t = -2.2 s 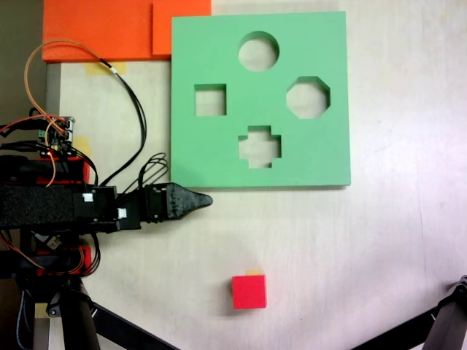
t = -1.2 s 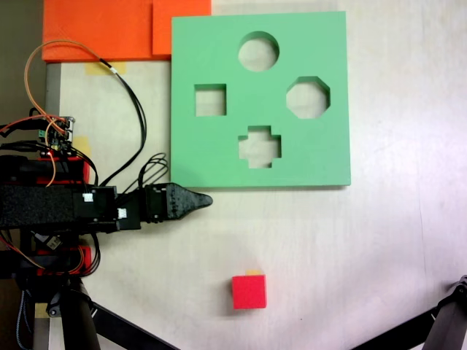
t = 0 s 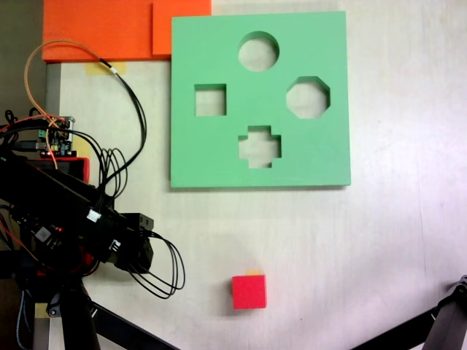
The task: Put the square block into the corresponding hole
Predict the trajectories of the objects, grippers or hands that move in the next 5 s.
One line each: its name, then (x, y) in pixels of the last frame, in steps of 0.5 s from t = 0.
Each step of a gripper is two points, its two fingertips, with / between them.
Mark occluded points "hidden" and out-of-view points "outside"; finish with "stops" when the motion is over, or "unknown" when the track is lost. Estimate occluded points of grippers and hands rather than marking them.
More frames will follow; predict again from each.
red square block: (250, 292) (250, 292) (250, 292) (250, 292) (250, 291) (250, 288) (250, 286) (234, 258) (217, 206) (212, 142) (214, 110)
black robot gripper: (137, 249)/(137, 254) (172, 258)/(175, 290) (218, 273)/(219, 321) (242, 279)/(242, 328) (248, 279)/(246, 325) (249, 277)/(247, 317) (249, 275)/(249, 309) (232, 249)/(230, 282) (212, 198)/(211, 230) (205, 135)/(207, 165) (208, 102)/(210, 131)

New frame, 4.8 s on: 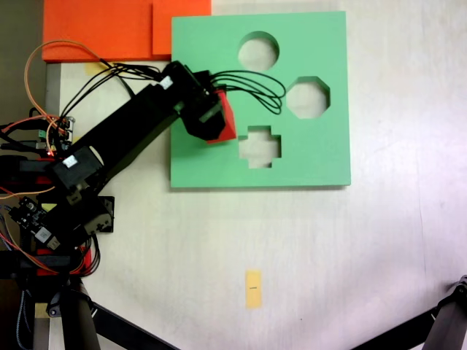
red square block: (217, 117) (210, 103) (207, 95) (207, 91) (208, 94) stops
black robot gripper: (209, 110)/(214, 139) (205, 95)/(206, 124) (202, 86)/(202, 115) (203, 81)/(204, 113) (206, 82)/(206, 121) (212, 86)/(215, 131) (219, 125)/(222, 158) (224, 185)/(227, 196) (219, 207)/(221, 209) (212, 210)/(214, 212) (212, 209)/(214, 210)

